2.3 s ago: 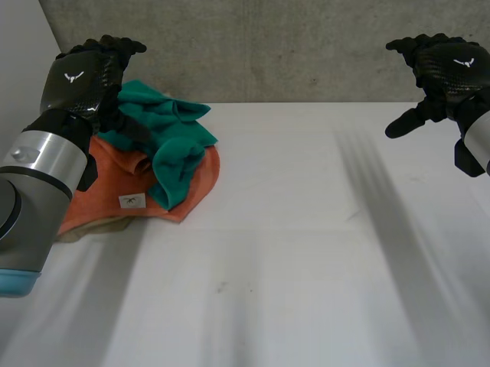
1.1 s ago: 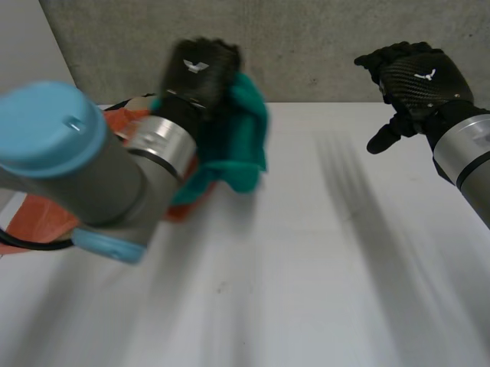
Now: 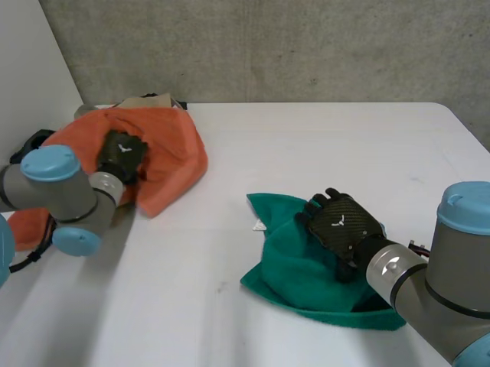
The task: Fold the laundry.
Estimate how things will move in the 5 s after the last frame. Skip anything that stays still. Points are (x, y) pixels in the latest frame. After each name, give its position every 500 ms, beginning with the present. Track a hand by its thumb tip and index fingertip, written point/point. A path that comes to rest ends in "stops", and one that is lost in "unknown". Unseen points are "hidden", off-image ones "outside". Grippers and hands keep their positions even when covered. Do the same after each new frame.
green towel: (325, 264) (327, 263) (329, 264) (337, 233) (327, 228) (316, 223) (306, 218) (306, 218) (306, 218) (297, 242) (281, 254)
orange towel: (115, 167) (92, 149) (107, 168) stops
left robot hand: (136, 177)/(145, 151) (103, 145)/(101, 116) (252, 257)/(292, 188) (268, 205)/(287, 174) (252, 207)/(270, 161) (235, 208)/(253, 147) (219, 210)/(237, 134) (206, 240)/(219, 165) (199, 238)/(209, 165) (219, 217)/(227, 180) (228, 207)/(235, 192)
right robot hand: (343, 277)/(299, 218) (350, 265)/(309, 203) (414, 267)/(364, 197) (387, 214)/(372, 182) (383, 202)/(367, 158) (379, 191)/(362, 135) (375, 179)/(357, 111) (334, 260)/(318, 225) (336, 216)/(320, 187) (330, 185)/(318, 166) (318, 176)/(308, 161)

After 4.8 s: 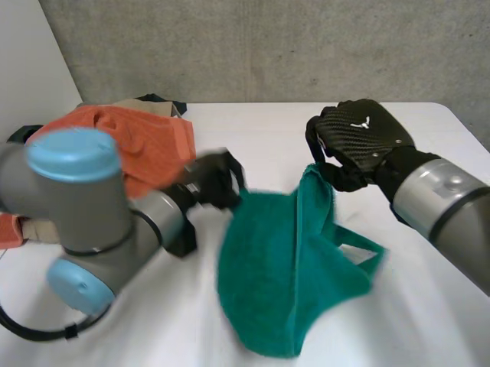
green towel: (289, 260) (268, 244) (247, 228) (245, 219) (256, 214) (262, 211) (272, 185) (290, 122) (279, 90) (241, 148) (219, 176)
left robot hand: (236, 203)/(243, 191) (217, 212)/(223, 194) (198, 220)/(204, 198) (190, 212)/(197, 177) (190, 192)/(199, 141) (196, 208)/(208, 152) (187, 193)/(200, 154) (153, 80)/(160, 58) outside (182, 140)/(195, 112) (172, 122)/(190, 82)
right robot hand: (323, 171)/(315, 159) (311, 182)/(297, 165) (299, 193)/(278, 170) (304, 195)/(283, 172) (321, 190)/(305, 169) (331, 193)/(319, 174) (370, 163)/(353, 142) (444, 84)/(420, 60) outside (372, 177)/(349, 130) (304, 193)/(288, 163)

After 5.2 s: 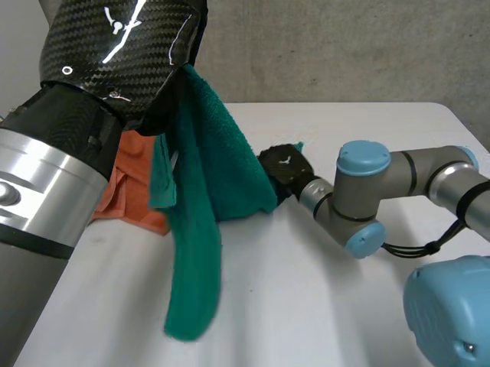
green towel: (211, 187) (234, 190) (276, 170) (283, 178) (286, 182) (284, 177) (290, 160) (299, 139) (308, 119) (292, 138) (286, 168)
left robot hand: (168, 115)/(188, 70) (115, 124)/(127, 90) (164, 93)/(178, 69) (179, 147)/(192, 123) (186, 178)/(198, 154) (183, 172)/(193, 151) (178, 141)/(189, 120) (173, 103)/(184, 81) (168, 66)/(180, 42) (172, 147)/(185, 123) (168, 206)/(183, 181)
right robot hand: (277, 199)/(264, 176) (375, 125)/(361, 107) (417, 119)/(402, 99) (398, 183)/(382, 160) (384, 215)/(367, 193) (378, 202)/(361, 185) (401, 155)/(386, 138) (432, 100)/(420, 80) (462, 45)/(453, 23) (448, 127)/(437, 108) (440, 187)/(428, 170)

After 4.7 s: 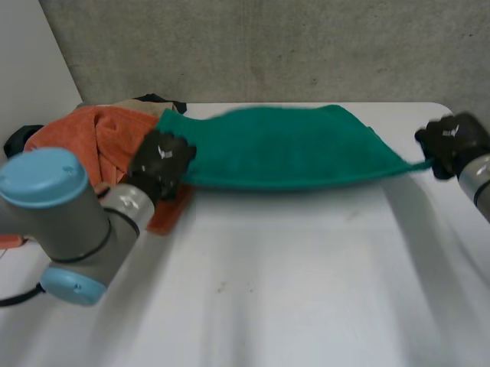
green towel: (283, 150) (287, 180) (287, 180) (295, 186) (304, 187) (306, 182) (307, 183) (308, 182) (312, 182) (318, 196) (323, 209)
left robot hand: (175, 191)/(188, 167) (163, 216)/(179, 191) (164, 216)/(179, 193) (164, 224)/(184, 193) (188, 238)/(206, 202) (209, 238)/(226, 205) (218, 249)/(235, 217) (210, 233)/(223, 204) (201, 212)/(213, 191) (200, 198)/(215, 171) (199, 183)/(217, 151)
right robot hand: (438, 173)/(426, 156) (442, 197)/(429, 180) (440, 203)/(426, 185) (467, 210)/(451, 194) (475, 199)/(461, 183) (472, 180)/(462, 167) (469, 182)/(460, 169) (465, 189)/(456, 175) (462, 190)/(452, 176) (462, 186)/(450, 167) (463, 182)/(447, 158)

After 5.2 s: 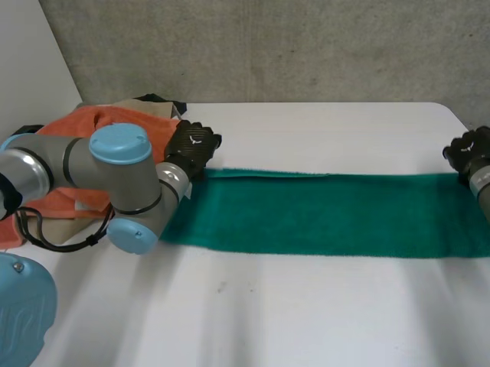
green towel: (325, 214) (338, 217) (346, 220) (332, 221) (319, 223) (311, 224) (311, 224) (310, 224) (306, 223) (283, 226) (273, 229)
left robot hand: (199, 177)/(217, 143) (199, 200)/(223, 150) (201, 219)/(228, 155) (207, 221)/(235, 154) (214, 222)/(242, 153) (217, 222)/(244, 150) (215, 220)/(240, 146) (212, 218)/(236, 141) (208, 215)/(232, 138) (227, 189)/(248, 111) (242, 212)/(258, 140)
right robot hand: (463, 180)/(446, 154) outside outside outside outside (416, 246)/(391, 212) (408, 254)/(387, 219) (398, 253)/(381, 218) (380, 214)/(362, 183) (326, 210)/(304, 150) (311, 225)/(287, 158)

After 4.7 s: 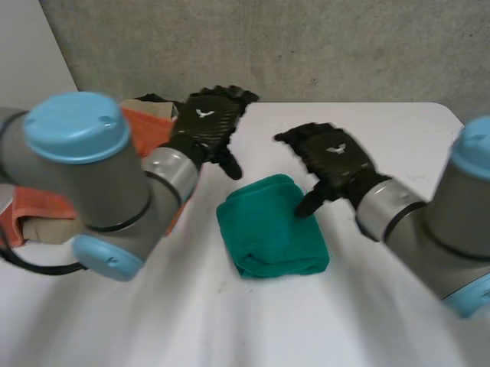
green towel: (273, 228) (273, 230) (272, 230) (265, 229) (325, 186) (446, 141) (452, 152) stops
orange towel: (107, 168) (107, 168) (107, 168) (107, 168) (107, 168) (107, 168) (107, 168) (107, 168) (170, 126) (289, 239) (287, 239)
left robot hand: (237, 176)/(256, 98) (244, 236)/(259, 169) (268, 231)/(306, 157) (280, 211)/(334, 131) (280, 210)/(334, 130) (284, 213)/(339, 130) (280, 196)/(330, 110) (96, 149)/(103, 94) (199, 78)/(208, 46) (251, 220)/(287, 154) (173, 242)/(202, 174)
right robot hand: (300, 212)/(276, 138) (319, 234)/(294, 171) (325, 260)/(306, 199) (311, 262)/(299, 214) (363, 203)/(356, 174) (476, 147)/(475, 126) outside (403, 213)/(369, 152) (434, 169)/(412, 97) (413, 204)/(386, 136) (394, 265)/(350, 207)

